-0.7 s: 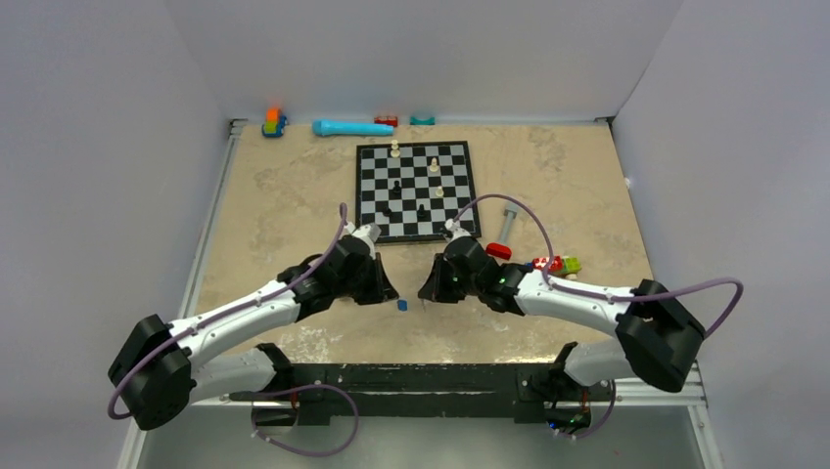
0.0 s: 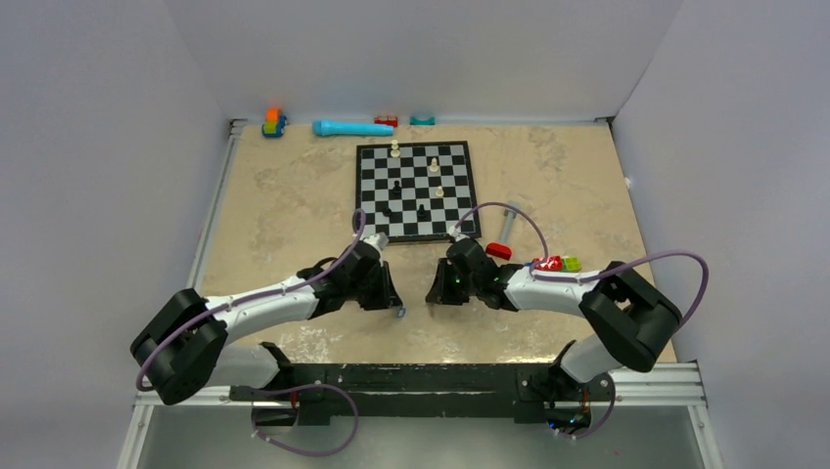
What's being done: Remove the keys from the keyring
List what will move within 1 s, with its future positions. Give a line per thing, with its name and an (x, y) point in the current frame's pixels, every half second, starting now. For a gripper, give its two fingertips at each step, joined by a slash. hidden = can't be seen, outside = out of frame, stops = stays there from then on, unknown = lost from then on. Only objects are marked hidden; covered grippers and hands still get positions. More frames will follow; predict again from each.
robot's left gripper: (397, 303)/(400, 303) (373, 292)/(404, 291) (331, 256)/(368, 258)
robot's right gripper: (427, 299)/(429, 299) (425, 289)/(450, 290) (451, 249)/(479, 245)

